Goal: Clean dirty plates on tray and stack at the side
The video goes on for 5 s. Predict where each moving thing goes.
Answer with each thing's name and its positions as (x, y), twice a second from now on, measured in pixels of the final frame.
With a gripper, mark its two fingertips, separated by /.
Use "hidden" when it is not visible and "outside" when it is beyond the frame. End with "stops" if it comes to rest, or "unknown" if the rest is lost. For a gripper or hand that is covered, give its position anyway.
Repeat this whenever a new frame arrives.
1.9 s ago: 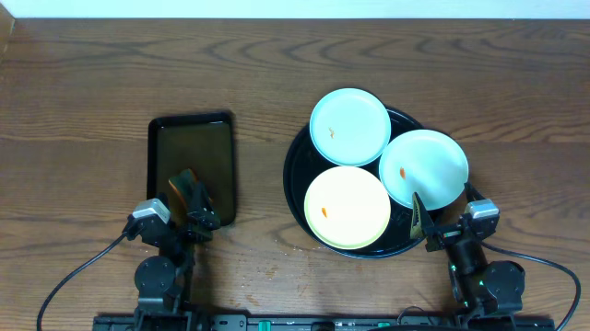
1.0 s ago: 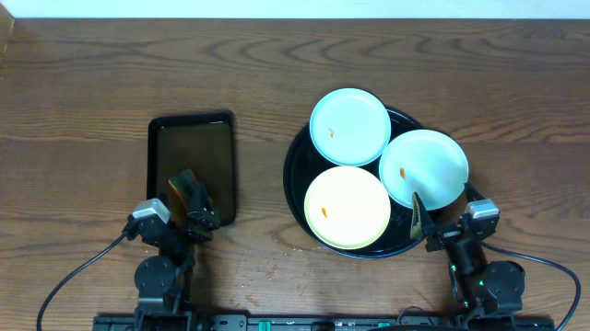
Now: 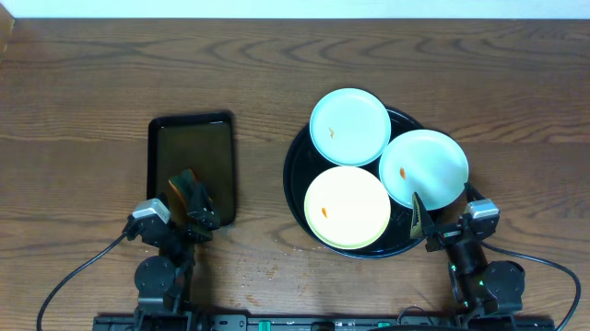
orange and green sponge: (190, 192) (190, 192) (190, 192) (190, 192) (190, 192) (190, 192) (193, 191) (198, 188) (204, 186) (205, 186) (235, 177)
robot's left gripper: (164, 194)/(199, 184) (164, 194)/(199, 184) (179, 188)/(214, 185) (171, 179)/(210, 172) (155, 174)/(198, 164) (183, 187)/(199, 179) (190, 191)/(192, 190) (196, 173)/(200, 172) (195, 183)/(209, 179) (202, 195)/(204, 194) (228, 171)/(230, 170)
robot's right gripper: (415, 194)/(462, 185) (416, 193)/(463, 185) (408, 198)/(452, 187) (408, 180)/(453, 168) (391, 153)/(431, 152) (392, 158)/(425, 159) (393, 161)/(424, 161) (393, 161)/(424, 162) (393, 161)/(424, 161) (387, 168)/(411, 167) (386, 208)/(400, 210)

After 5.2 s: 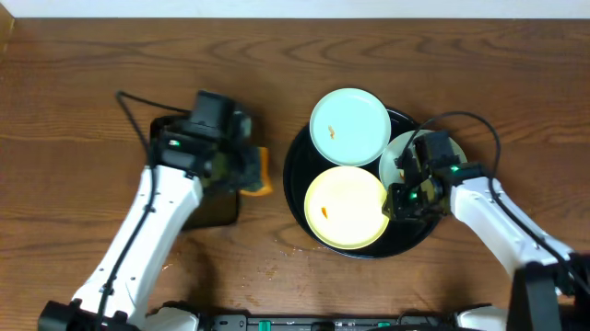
orange and green sponge: (255, 172) (305, 186) (338, 213) (323, 203) (328, 178) hidden (193, 182) (200, 186) hidden (200, 184) (200, 184)
robot's left gripper: (256, 172)/(258, 172) (310, 184)/(312, 184) (339, 212)/(340, 212) (312, 199)/(314, 199) (294, 177)/(296, 177) (220, 155)/(222, 155) (186, 178)/(189, 177) (197, 178)/(214, 172) (270, 180)/(287, 179) (289, 186)/(303, 186) (287, 188)/(309, 190)
robot's right gripper: (383, 211)/(395, 212) (385, 211)/(385, 211) (385, 211)/(385, 211) (384, 212)/(384, 212) (385, 213)/(385, 213) (385, 213)/(385, 213) (385, 213)/(385, 213) (385, 213)/(385, 213) (370, 218)/(376, 219) (373, 215)/(373, 215) (394, 199)/(394, 199)

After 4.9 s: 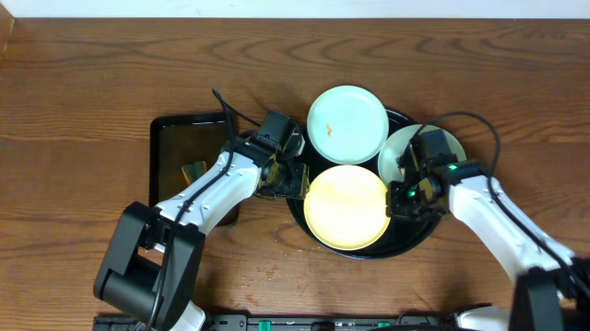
yellow plate: (348, 208) (355, 209) (352, 208) (349, 208) (354, 194) (358, 179) (359, 173) (359, 171) (359, 169) (356, 166) (367, 166)
mint green plate: (422, 165) (419, 153) stops
robot's left gripper: (287, 187)/(308, 189) (274, 185)/(297, 185) (281, 186)/(304, 187) (280, 186)/(304, 188) (273, 188)/(299, 190) (244, 175)/(270, 173) (186, 180)/(212, 170) stops
robot's right gripper: (390, 208)/(390, 208) (408, 187)/(408, 187) (385, 209)/(400, 210) (387, 209)/(387, 209) (407, 186)/(407, 186) (410, 166)/(410, 166) (391, 161)/(391, 161) (378, 168)/(378, 168) (381, 167)/(381, 167) (380, 165)/(380, 165) (389, 163)/(389, 163)

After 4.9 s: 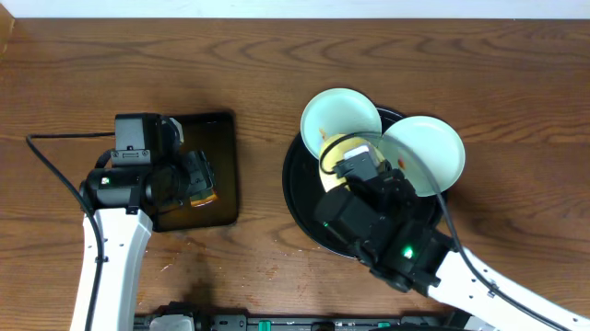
yellow plate: (356, 170) (410, 150) (496, 142) (532, 155) stops
mint green plate: (421, 155) (421, 155) (421, 155) (421, 155) (421, 155) (421, 155) (421, 155) (416, 155) (402, 176) (384, 188) (377, 188)
mint green plate: (341, 127) (341, 127) (341, 127) (341, 127) (341, 127) (341, 127) (341, 127) (335, 129) (334, 130) (331, 126) (324, 125)
robot's left gripper: (186, 181)/(212, 171) (186, 181)/(212, 171) (185, 180)/(212, 170) (185, 178)/(212, 168) (186, 179)/(213, 169) (197, 179)/(225, 172) (197, 180)/(225, 173) (197, 178)/(225, 172) (197, 178)/(225, 171) (197, 180)/(225, 173) (191, 182)/(219, 176)
robot's right gripper: (385, 164)/(385, 164) (444, 152)/(444, 152) (544, 167)/(544, 167) (569, 189)/(569, 189) (534, 130)/(545, 144) (415, 162)/(433, 164) (464, 146)/(480, 150) (454, 155)/(454, 155) (451, 176)/(451, 176) (421, 188)/(421, 188) (415, 187)/(415, 187)

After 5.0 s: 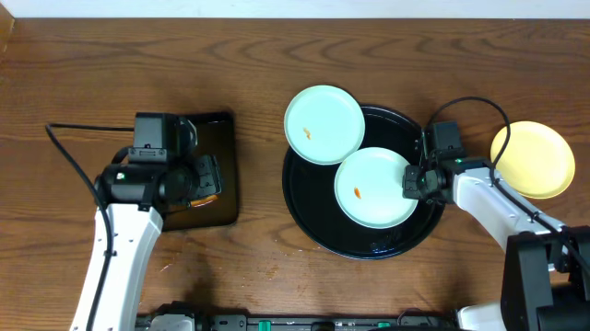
orange and green sponge: (200, 184) (200, 184) (200, 184) (204, 188) (206, 190) (241, 186) (299, 177) (357, 175) (366, 188) (359, 180) (348, 173)
robot's left gripper: (191, 182)/(219, 176) (189, 187)/(216, 180) (193, 189)/(208, 184) (200, 190)/(213, 186) (191, 183)/(209, 178) (195, 186)/(197, 186) (268, 135)/(270, 135) (360, 166)/(362, 166) (368, 183)/(369, 183) (341, 161)/(343, 162) (316, 147)/(318, 148)

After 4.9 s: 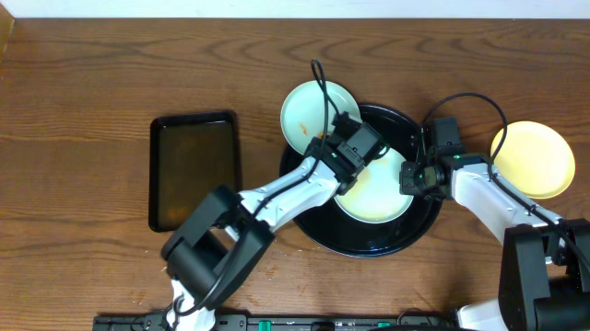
mint green plate: (373, 183) (372, 183) (372, 183) (367, 185) (360, 192) (376, 188) (397, 181) (398, 182) (397, 182) (389, 179) (380, 176)
mint green plate: (321, 120) (321, 120) (321, 120) (319, 120) (320, 115) (325, 119) (331, 126) stops
orange and green sponge: (348, 173) hidden (186, 189) hidden (184, 188) stops
robot's left gripper: (321, 148)/(323, 149) (228, 137)/(230, 136) (179, 182)/(188, 179) (226, 167)/(246, 165) (272, 175)/(292, 178) (272, 176)/(292, 179) (271, 177)/(291, 180) (278, 173)/(298, 175) (286, 175)/(306, 178) stops
robot's right gripper: (410, 184)/(410, 184) (409, 183)/(409, 183) (409, 184)/(409, 184) (402, 182)/(404, 182) (395, 186)/(395, 186) (424, 173)/(424, 173) (422, 159)/(422, 159) (440, 170)/(451, 172) (432, 182)/(437, 183) (440, 173)/(440, 173) (418, 165)/(418, 165)

